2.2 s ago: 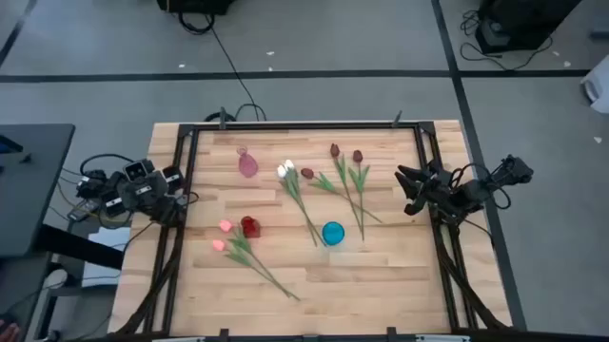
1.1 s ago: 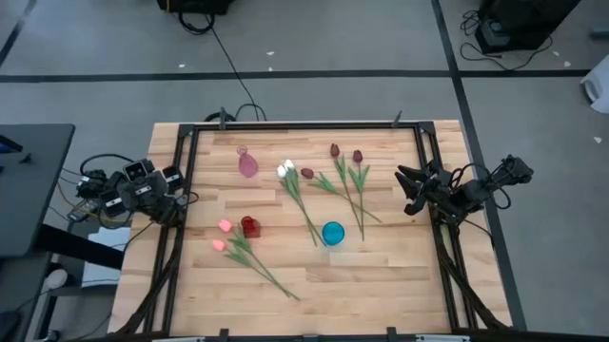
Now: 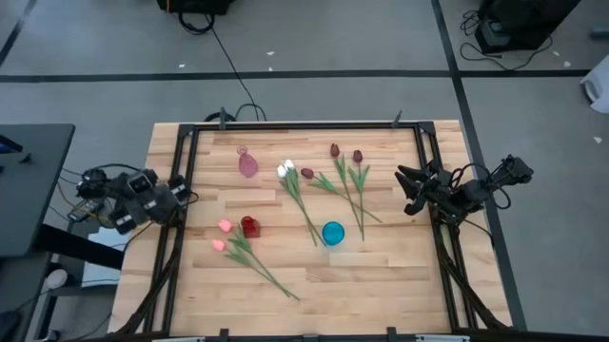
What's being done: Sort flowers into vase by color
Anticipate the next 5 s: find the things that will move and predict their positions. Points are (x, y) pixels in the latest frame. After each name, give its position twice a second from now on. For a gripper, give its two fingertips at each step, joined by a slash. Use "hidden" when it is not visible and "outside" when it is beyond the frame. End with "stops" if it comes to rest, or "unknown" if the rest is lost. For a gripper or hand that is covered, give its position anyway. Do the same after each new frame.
robot's left gripper: (158, 205)/(144, 213) (212, 215)/(204, 226) (228, 177)/(228, 184) (228, 177)/(228, 184) (230, 172)/(231, 179) (272, 184)/(277, 192) (291, 201)/(298, 207) (298, 194)/(305, 198) (305, 204)/(311, 210) (284, 277)/(290, 283) (247, 282)/(256, 283)
robot's right gripper: (396, 173)/(399, 167) (396, 173)/(399, 167) (396, 173)/(399, 167) (399, 169)/(402, 163) (404, 163)/(407, 156) (387, 156)/(392, 148) (362, 157)/(367, 148) (347, 161)/(351, 152) (349, 162)/(352, 153) (350, 161)/(354, 153) (347, 159)/(350, 150)

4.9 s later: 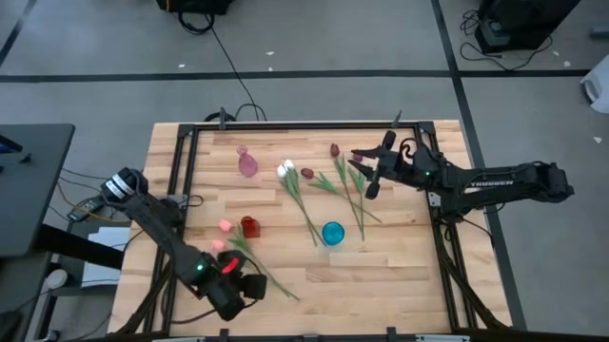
pink tulip: (251, 266) (251, 266) (251, 266) (249, 265) (242, 264) (231, 264) (219, 266) (218, 267) (217, 263) (211, 245) (228, 205)
robot's left gripper: (249, 286)/(258, 287) (250, 272)/(258, 271) (250, 269)/(258, 268) (249, 264)/(250, 264) (247, 262)/(247, 262) (231, 261)/(231, 261) (219, 259)/(224, 260) (213, 264)/(224, 265) (218, 263)/(225, 264) (212, 247)/(213, 248) (233, 206)/(233, 206)
robot's right gripper: (348, 160)/(351, 151) (341, 155)/(344, 146) (340, 157)/(343, 148) (340, 158)/(343, 149) (340, 160)/(342, 151) (340, 161)/(342, 151) (340, 162)/(342, 152) (339, 162)/(341, 153) stops

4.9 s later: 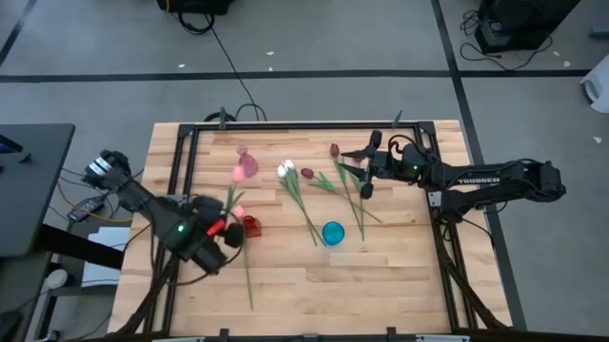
pink tulip: (225, 215) (244, 165) (251, 148) (249, 128) (256, 122) (247, 136) (247, 145) (253, 147) stops
robot's left gripper: (228, 214)/(228, 214) (245, 165)/(245, 165) (256, 146)/(256, 146) (250, 126)/(250, 126) (256, 123)/(256, 123) (247, 137)/(247, 137) (248, 146)/(248, 146) (254, 147)/(254, 147) (252, 146)/(256, 154) (237, 148)/(244, 157) (241, 195)/(247, 201)

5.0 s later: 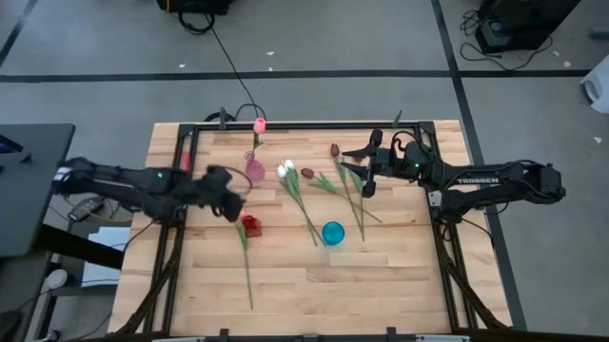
pink tulip: (245, 251) (245, 251) (245, 251) (245, 251) (237, 248) (230, 211) (232, 161) (245, 123) (256, 117) (253, 124) (250, 139)
robot's left gripper: (241, 195)/(247, 201) (237, 245)/(244, 247) (239, 254)/(248, 256) (243, 248)/(250, 249) (241, 249)/(243, 249) (227, 214)/(227, 214) (232, 158)/(232, 158) (245, 117)/(245, 117) (257, 118)/(257, 118) (251, 126)/(251, 126) (251, 143)/(251, 143)

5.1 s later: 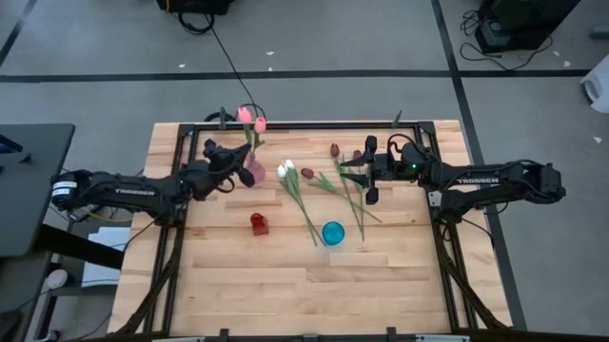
dark red tulip: (337, 193) (337, 193) (337, 193) (337, 193) (337, 192) (336, 186) (324, 186) (307, 198) stops
robot's left gripper: (250, 145)/(250, 145) (250, 152)/(256, 158) (246, 160)/(254, 168) (246, 158)/(254, 166) (249, 168)/(255, 177) (252, 177)/(257, 186) stops
robot's right gripper: (340, 174)/(340, 165) (340, 174)/(340, 165) (348, 170)/(351, 163) (337, 197)/(339, 189) (334, 198)/(336, 191) (337, 188)/(337, 188) (324, 174)/(324, 174) (326, 175)/(327, 175) (311, 195)/(313, 189) (307, 204)/(309, 196) (310, 205)/(311, 200)

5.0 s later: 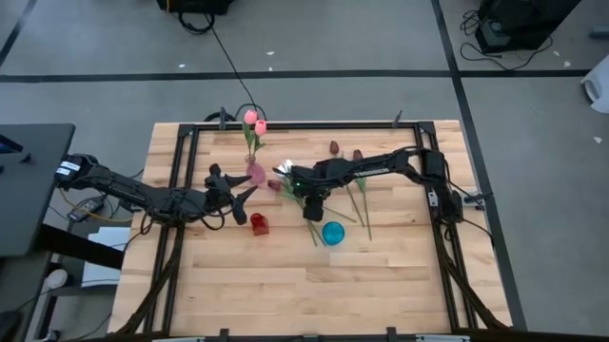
dark red tulip: (306, 199) (306, 199) (317, 200) (327, 200) (333, 201) (330, 207) (323, 207) stops
dark red tulip: (364, 191) (364, 191) (364, 191) (364, 191) (364, 191) (364, 191) (364, 191) (364, 191) (362, 188) (359, 183) (345, 178)
robot's left gripper: (252, 177)/(257, 186) (252, 177)/(257, 186) (249, 176)/(255, 186) (249, 176)/(255, 185) (248, 175)/(254, 184) (243, 170)/(251, 178) stops
robot's right gripper: (310, 205)/(311, 200) (311, 201)/(311, 200) (308, 191)/(308, 191) (327, 207)/(326, 206) (330, 211)/(330, 211) (327, 215)/(326, 213) (343, 211)/(343, 202) (364, 199)/(369, 193) (361, 194)/(367, 189) (363, 187)/(364, 186) (348, 183)/(348, 182)

